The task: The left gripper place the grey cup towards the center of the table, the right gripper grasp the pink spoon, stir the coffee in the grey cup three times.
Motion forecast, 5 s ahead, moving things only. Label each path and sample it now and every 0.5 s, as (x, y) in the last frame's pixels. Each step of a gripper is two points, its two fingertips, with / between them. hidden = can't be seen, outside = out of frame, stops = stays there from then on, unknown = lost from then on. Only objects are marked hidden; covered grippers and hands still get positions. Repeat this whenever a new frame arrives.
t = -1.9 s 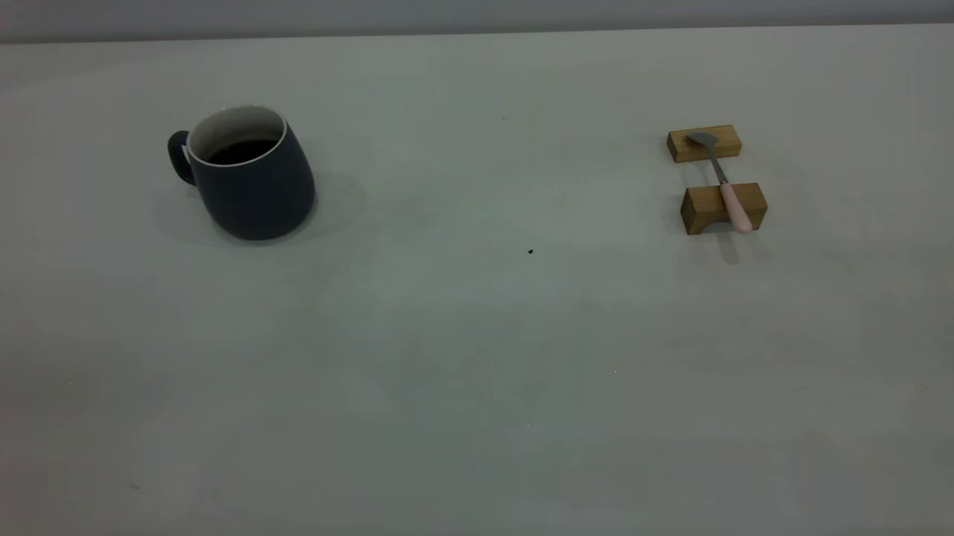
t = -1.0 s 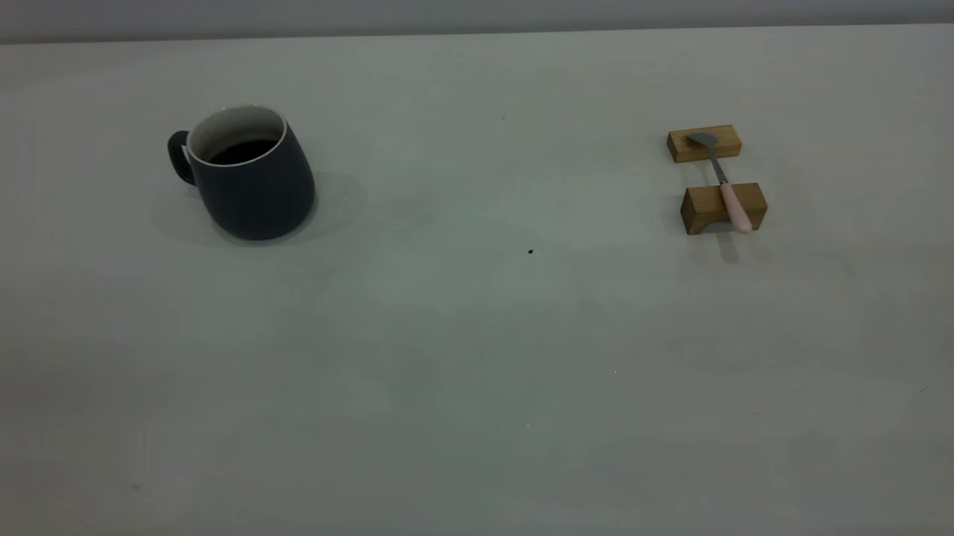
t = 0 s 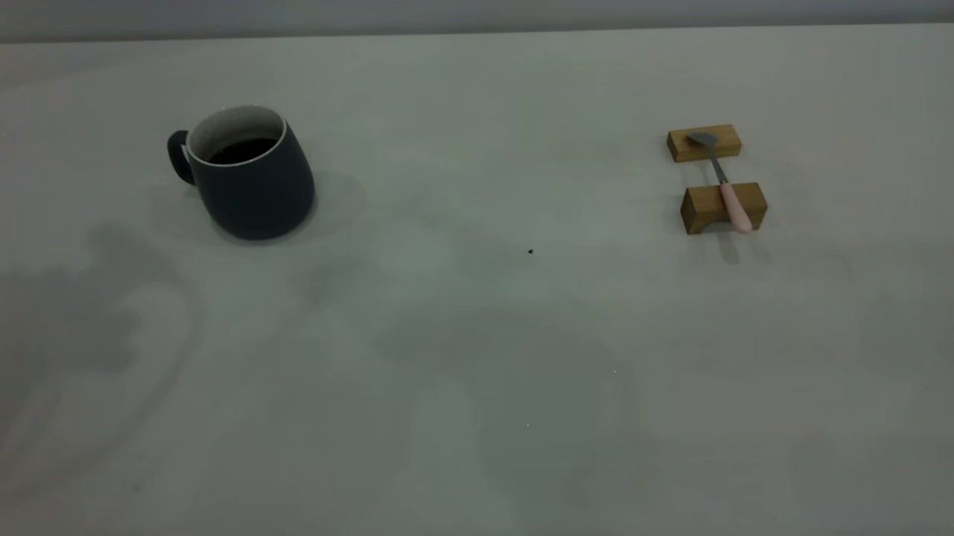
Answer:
dark grey cup: (249, 173) (249, 173) (249, 173) (267, 164) (271, 168) (271, 168) (271, 168) (293, 176) (361, 185) (426, 189) (460, 189)
robot's left gripper: outside (64, 57)/(76, 100) (175, 116)/(161, 159) (213, 110)/(196, 153) (206, 125)/(198, 146) (206, 119)/(188, 155) (217, 136)/(196, 177) (229, 153)/(220, 168) (322, 157)/(313, 173) (392, 166)/(384, 183) (416, 153)/(409, 171)

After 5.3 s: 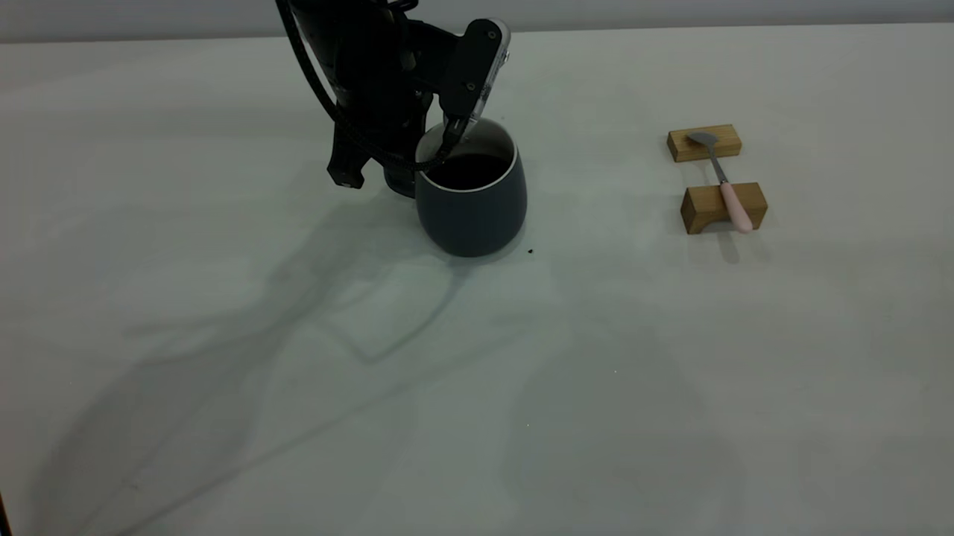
robot's left gripper: (414, 157)/(407, 174) (416, 150)/(398, 188) outside outside outside outside outside outside stops

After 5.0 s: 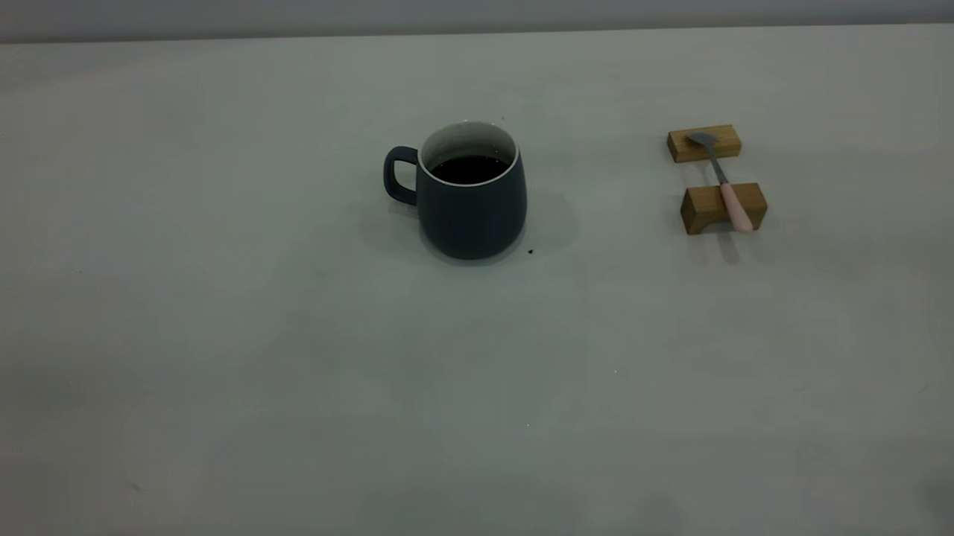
pink-handled spoon: (724, 183) (724, 183) (724, 183) (726, 181) (728, 160) (723, 60) hidden (430, 13) (448, 83) (449, 120) (442, 134)
robot's right gripper: outside (898, 126)/outside (714, 226)/(773, 212) (704, 233)/(760, 219) (745, 227)/(765, 221) (711, 81)/(728, 84) outside outside (404, 9)/(403, 21) (406, 51)/(404, 64) (453, 85)/(452, 94)

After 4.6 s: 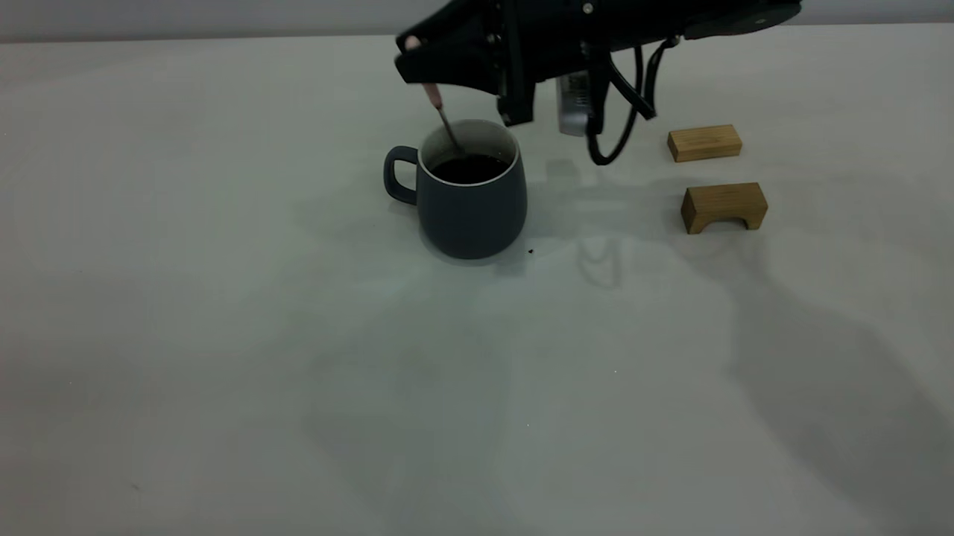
dark grey cup: (467, 189) (470, 204) (471, 204) (475, 208) stops
pink-handled spoon: (446, 122) (441, 138) (472, 149) (464, 160) (475, 165) (474, 170) (459, 174) (449, 176) (467, 208) (476, 217) (477, 217)
robot's right gripper: (410, 54)/(409, 68) (438, 80)/(436, 87) (434, 78)/(435, 92) (448, 99)/(448, 107) (432, 94)/(435, 108) (455, 122)/(461, 137) (425, 116)/(429, 130) (408, 110)/(412, 124) (418, 123)/(441, 177) outside/(532, 17) outside

